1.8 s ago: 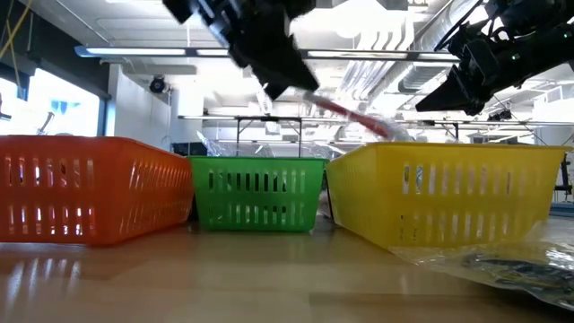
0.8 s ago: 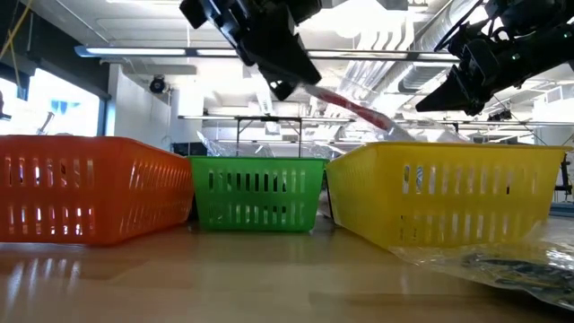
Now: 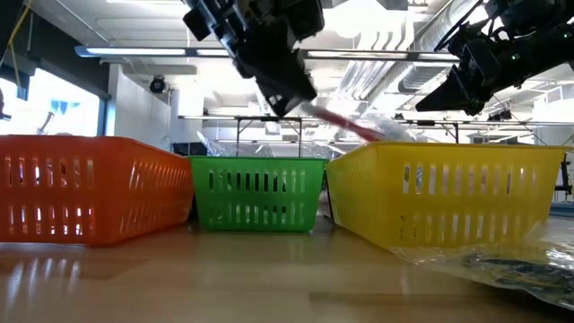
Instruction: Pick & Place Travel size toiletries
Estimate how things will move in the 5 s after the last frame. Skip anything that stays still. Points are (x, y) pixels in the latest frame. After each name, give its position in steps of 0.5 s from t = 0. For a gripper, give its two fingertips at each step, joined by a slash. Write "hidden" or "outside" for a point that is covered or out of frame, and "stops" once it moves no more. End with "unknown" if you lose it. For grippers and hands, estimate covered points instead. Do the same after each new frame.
bagged red toothbrush: (370, 134) (375, 137) (378, 142) (375, 147) stops
robot's left gripper: (308, 98)/(308, 98) (322, 106)/(321, 105) (338, 124)/(336, 114) (336, 127)/(334, 118) (335, 125)/(334, 116) (327, 80)/(326, 70) (311, 90)/(316, 90) (284, 124)/(288, 124) (277, 157)/(282, 158) (271, 186)/(276, 190) (268, 190)/(272, 195)

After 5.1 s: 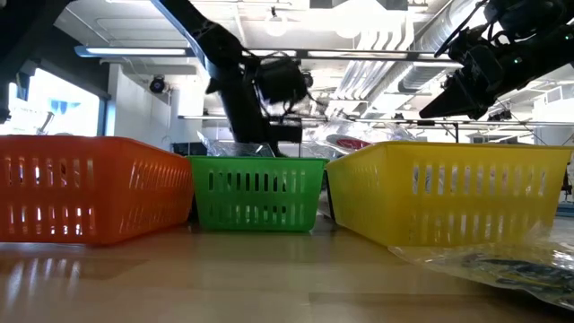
bagged white cotton pads: hidden hidden hidden hidden (277, 151) (267, 112) (206, 100) (132, 97) (94, 109) (104, 133) (103, 141)
robot's left gripper: (267, 196)/(271, 202) (269, 202)/(273, 207) (270, 204)/(271, 204) (268, 194)/(268, 194) (271, 150)/(271, 150) (267, 97)/(267, 97) (193, 58)/(193, 57) (132, 34)/(132, 34) (78, 103)/(78, 103) (108, 117)/(108, 117) (97, 151)/(97, 151)
robot's right gripper: (421, 115)/(421, 115) (422, 116)/(422, 116) (422, 116)/(422, 116) (422, 116)/(422, 116) (421, 115)/(421, 115) (421, 117)/(421, 117) (419, 114)/(419, 114) (409, 93)/(409, 93) (408, 89)/(408, 89) stops

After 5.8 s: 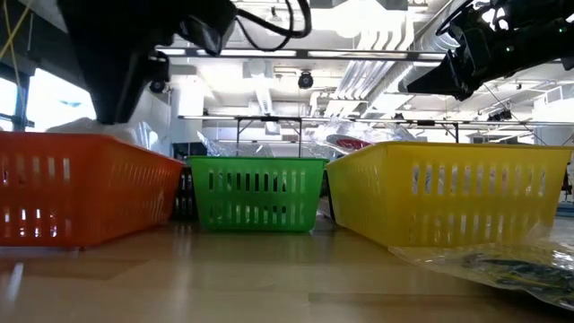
robot's left gripper: (110, 131)/(100, 125) (129, 113)/(119, 106) (203, 111)/(202, 109) (326, 55)/(326, 55) (321, 60)/(321, 60) (317, 77)/(317, 77) (292, 98)/(292, 98) (266, 117)/(266, 117) (255, 127)/(255, 127) (253, 132)/(253, 132) (248, 142)/(252, 142)
robot's right gripper: (408, 89)/(408, 89) (408, 89)/(408, 89) (408, 89)/(408, 89) (408, 86)/(408, 86) (410, 92)/(410, 92) (412, 97)/(412, 97) (412, 97)/(412, 97) (410, 104)/(410, 104) stops

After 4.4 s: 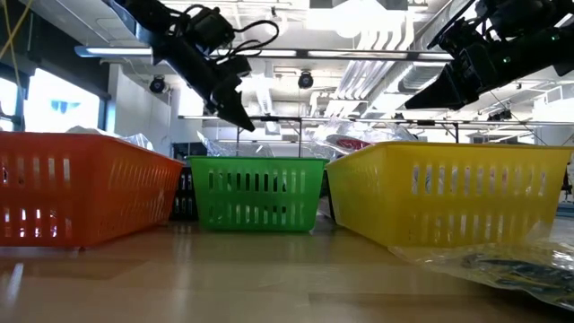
robot's left gripper: (252, 130)/(253, 130) (248, 142)/(252, 142) (244, 152)/(254, 148) (229, 175)/(248, 172) (241, 175)/(252, 172) (255, 183)/(256, 183) (254, 191)/(254, 191) (252, 200)/(252, 200) (233, 205)/(233, 205) (224, 198)/(224, 198) (224, 181)/(224, 181)

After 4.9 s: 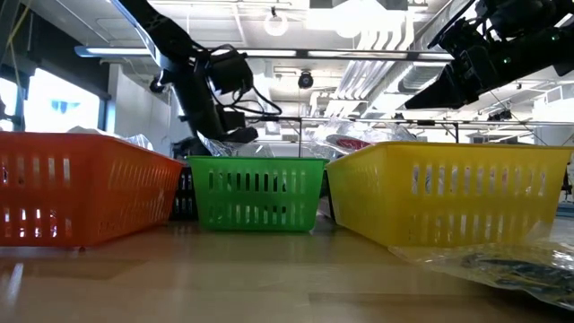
robot's left gripper: (227, 181)/(227, 181) (213, 178)/(218, 179) (206, 181)/(221, 183) (205, 200)/(218, 203) (210, 202)/(212, 202) (213, 194)/(215, 194) (231, 151)/(233, 150) (241, 121)/(243, 118) (215, 122)/(218, 121) (190, 130)/(194, 129) (186, 160)/(190, 160)

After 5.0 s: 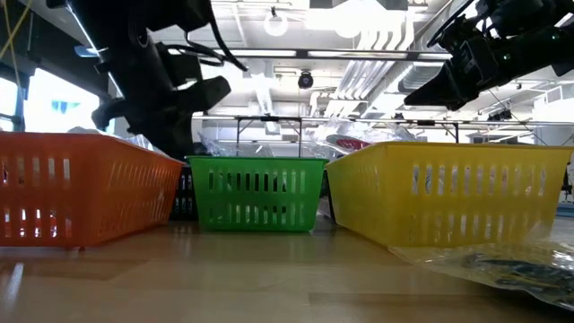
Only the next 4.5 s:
robot's left gripper: (186, 160)/(190, 160) (184, 162)/(191, 162) (182, 162)/(194, 162) (196, 133)/(198, 133) (242, 116)/(243, 115) (244, 126)/(244, 126) (255, 119)/(255, 119) (264, 113)/(264, 114) (244, 140)/(244, 140) (207, 118)/(207, 118)
robot's right gripper: (405, 101)/(405, 101) (405, 101)/(405, 101) (405, 101)/(405, 101) (405, 101)/(405, 101) (404, 99)/(404, 99) (407, 106)/(407, 106) (405, 123)/(405, 123) (386, 95)/(386, 95) (384, 90)/(384, 90) (381, 84)/(381, 84)

